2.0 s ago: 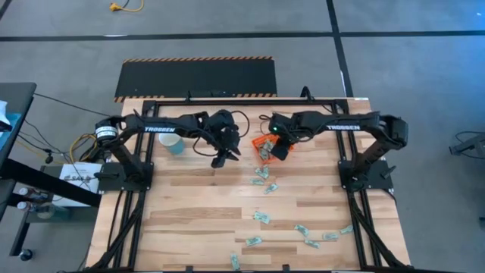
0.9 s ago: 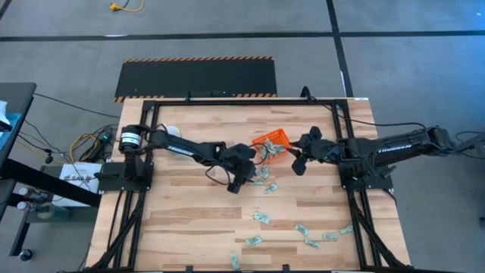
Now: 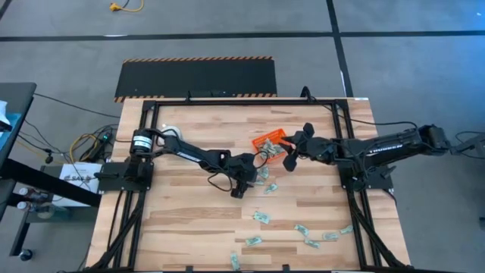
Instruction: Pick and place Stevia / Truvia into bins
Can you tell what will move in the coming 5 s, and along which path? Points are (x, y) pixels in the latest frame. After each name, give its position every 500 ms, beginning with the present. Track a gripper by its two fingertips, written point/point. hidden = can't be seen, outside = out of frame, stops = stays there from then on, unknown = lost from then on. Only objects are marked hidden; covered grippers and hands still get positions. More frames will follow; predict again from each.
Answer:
green sweetener packet: (257, 181) (259, 181) (260, 168) (262, 153) (263, 142) (265, 145) stops
robot's left gripper: (256, 178)/(253, 187) (254, 182)/(254, 185) (254, 181)/(254, 181) (261, 148)/(261, 148) (261, 143)/(261, 143) (262, 144)/(262, 147) (247, 145)/(247, 151) (235, 156)/(234, 162) (237, 156)/(236, 162) (241, 155)/(240, 161) (241, 154)/(240, 160)
robot's right gripper: (278, 143)/(281, 139) (278, 142)/(280, 138) (278, 142)/(280, 138) (278, 142)/(280, 138) (278, 142)/(280, 138) (276, 143)/(279, 139) (273, 162)/(274, 157) (277, 186)/(277, 181) (276, 189)/(276, 185) (274, 195)/(273, 185) (271, 192)/(271, 185)

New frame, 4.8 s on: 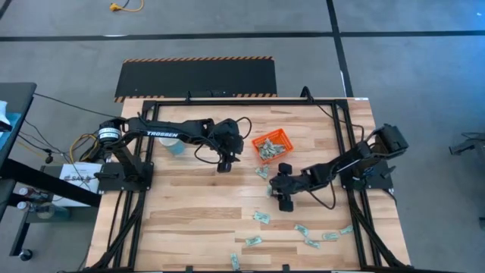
green sweetener packet: (271, 188) (271, 190) (272, 169) (274, 152) (277, 150) stops
robot's left gripper: (241, 154)/(240, 160) (241, 154)/(240, 160) (242, 154)/(241, 160) (244, 153)/(243, 159) (251, 165)/(249, 171) (258, 170)/(257, 176) (260, 170)/(259, 176) (258, 173)/(258, 176) (254, 178)/(254, 178) (251, 179)/(251, 179) (252, 181)/(251, 184)
robot's right gripper: (271, 194)/(271, 184) (271, 189)/(271, 187) (273, 172)/(273, 171) (275, 145)/(275, 144) (276, 143)/(279, 137) stops

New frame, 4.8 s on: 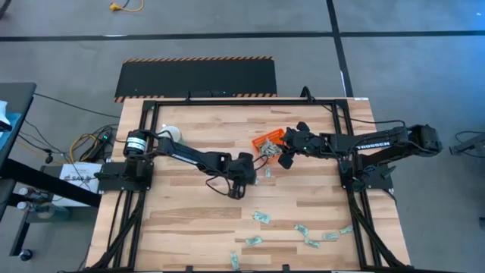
green sweetener packet: (255, 180) (255, 179) (255, 178) (255, 176) (257, 169) (265, 150) (268, 144) (268, 146) stops
robot's left gripper: (252, 181)/(251, 181) (255, 172)/(251, 181) (253, 175)/(250, 184) (250, 180)/(250, 181) (253, 176)/(253, 177) (268, 148)/(268, 148) (264, 142)/(264, 143) (255, 138)/(255, 144) (241, 140)/(240, 145) (233, 141)/(232, 146) (230, 144)/(230, 149)
robot's right gripper: (276, 144)/(279, 140) (276, 144)/(279, 140) (276, 144)/(279, 140) (276, 145)/(279, 140) (276, 143)/(279, 138) (278, 139)/(281, 135) (278, 140)/(281, 135) (277, 142)/(280, 138) (272, 157)/(276, 154) (269, 173)/(274, 170) (266, 173)/(271, 171)

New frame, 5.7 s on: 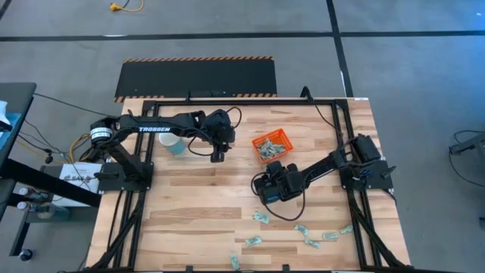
green sweetener packet: (268, 171) (269, 172) (271, 175) hidden hidden hidden hidden hidden hidden (271, 151) (271, 151)
robot's left gripper: (232, 143)/(232, 148) (232, 143)/(232, 148) (233, 143)/(232, 148) (233, 143)/(232, 148) (233, 143)/(232, 148) (233, 143)/(233, 148) (233, 143)/(233, 148) (233, 143)/(233, 148) (233, 144)/(233, 149) (236, 161)/(234, 166) (236, 161)/(235, 166)
robot's right gripper: (265, 174)/(272, 170) (270, 176)/(276, 174) (269, 178)/(275, 175) (266, 178)/(275, 174) (270, 177)/(273, 176) (268, 177)/(269, 177) (273, 155)/(273, 155) (275, 144)/(276, 143) (275, 144)/(279, 140) (294, 150)/(298, 146) (298, 211)/(301, 205)

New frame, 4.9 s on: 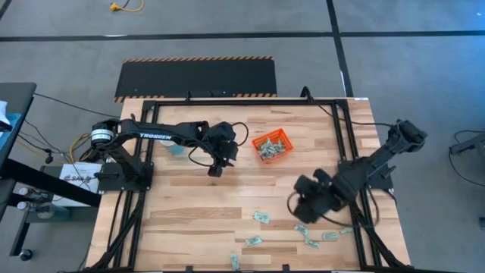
green sweetener packet: (302, 230) (302, 230) hidden hidden hidden hidden hidden hidden hidden hidden (268, 145)
robot's right gripper: (299, 198)/(301, 193) (304, 231)/(306, 225) (303, 239)/(305, 233) (303, 236)/(306, 231) (305, 234)/(308, 229) (305, 231)/(307, 225) (305, 229)/(307, 223) (309, 222)/(309, 221) (295, 209)/(295, 209) (277, 161)/(277, 161) (277, 144)/(277, 144)

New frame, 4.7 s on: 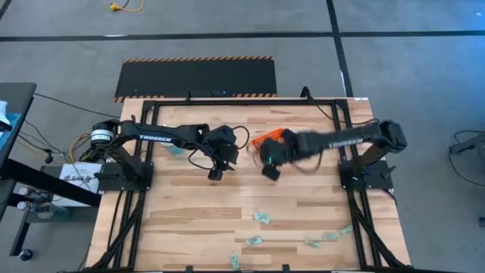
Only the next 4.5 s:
robot's left gripper: (236, 165)/(235, 170) (238, 164)/(236, 169) (241, 169)/(239, 174) (245, 196)/(241, 201) (257, 215)/(254, 220) (258, 211)/(253, 220) (259, 209)/(254, 220) (263, 211)/(258, 222) (264, 215)/(259, 225) (261, 216)/(259, 221)
robot's right gripper: (272, 155)/(272, 155) (278, 143)/(278, 143) (275, 143)/(278, 139) (288, 151)/(290, 148) (291, 158)/(293, 155) (288, 155)/(290, 152) stops

